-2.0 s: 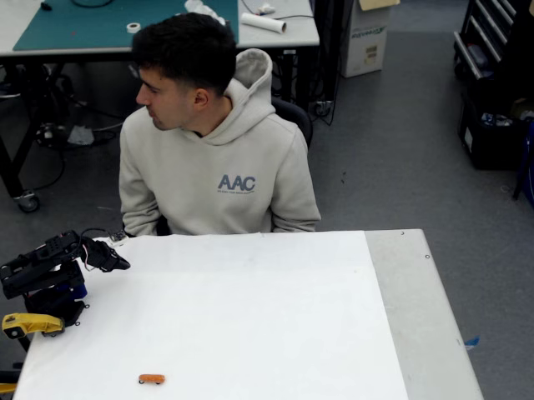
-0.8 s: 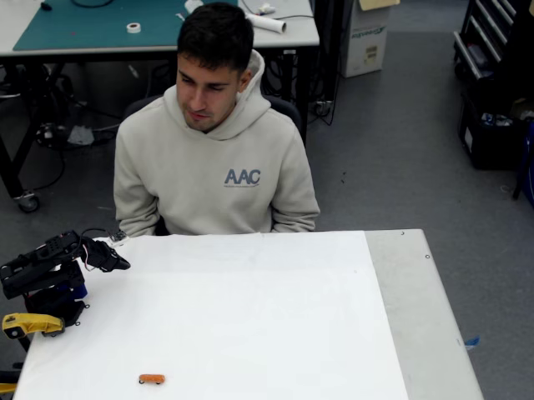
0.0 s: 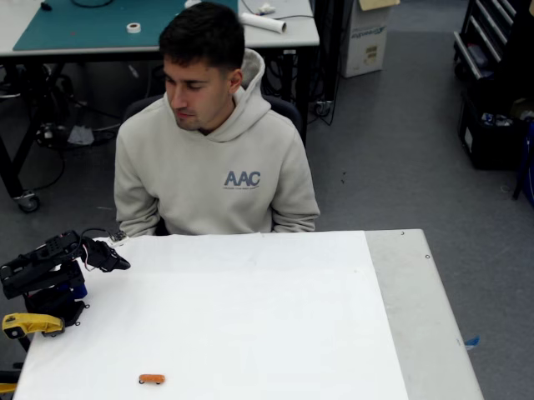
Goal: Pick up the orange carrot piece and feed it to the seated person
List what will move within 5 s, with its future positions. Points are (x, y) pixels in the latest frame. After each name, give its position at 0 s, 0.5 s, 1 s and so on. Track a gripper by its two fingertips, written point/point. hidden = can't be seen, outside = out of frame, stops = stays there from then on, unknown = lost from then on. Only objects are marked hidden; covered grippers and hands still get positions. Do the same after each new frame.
gripper: (131, 267)/(131, 267) (131, 267)/(131, 267) (131, 267)/(131, 267) (131, 267)/(131, 267) (131, 267)/(131, 267) (132, 264)/(132, 264) (146, 254)/(146, 254) (159, 284)/(159, 284) (162, 315)/(162, 315) (156, 349)/(156, 349) (147, 368)/(147, 368)

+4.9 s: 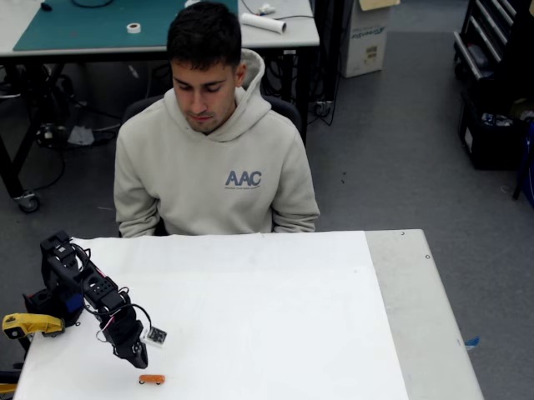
orange carrot piece: (152, 379) (152, 379) (152, 379) (152, 379) (152, 379) (152, 379) (152, 379) (153, 376) (156, 370) (159, 368) (192, 339)
gripper: (148, 366)/(148, 366) (147, 369)/(146, 370) (145, 372)/(135, 393) (145, 372)/(136, 395) (146, 373)/(137, 396) (148, 371)/(141, 393) (149, 370)/(141, 393) (152, 367)/(146, 388) (152, 367)/(151, 371) (153, 367)/(152, 371) (188, 348)/(186, 351)

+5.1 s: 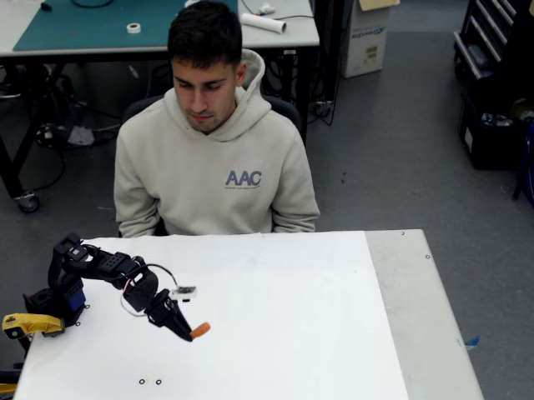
orange carrot piece: (199, 332) (216, 244) (214, 179) (216, 164) (209, 150) (204, 143) (203, 142) (202, 140) (202, 138) stops
gripper: (195, 336)/(194, 338) (220, 253)/(219, 254) (224, 185)/(224, 182) (225, 169)/(225, 166) (216, 155)/(216, 152) (210, 148)/(210, 145) (209, 146)/(209, 143) (208, 145)/(208, 143) (208, 145)/(209, 140) (211, 148)/(212, 134) (219, 159)/(220, 151)

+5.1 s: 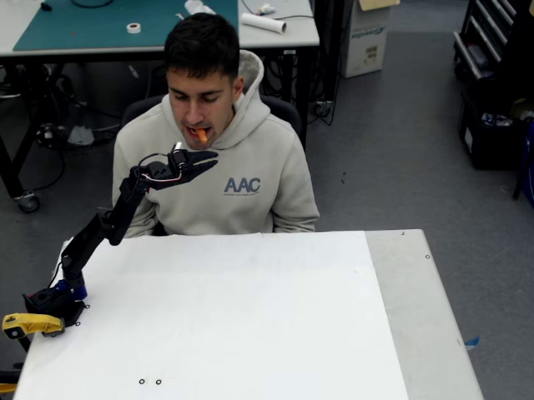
gripper: (219, 159)/(219, 154) (219, 161)/(219, 161) (206, 151)/(206, 151) (167, 153)/(167, 153) (120, 183)/(120, 183) (110, 218)/(110, 218) (102, 212)/(102, 212) (120, 227)/(120, 227) (118, 248)/(118, 248) (117, 253)/(117, 253) (118, 253)/(118, 253)

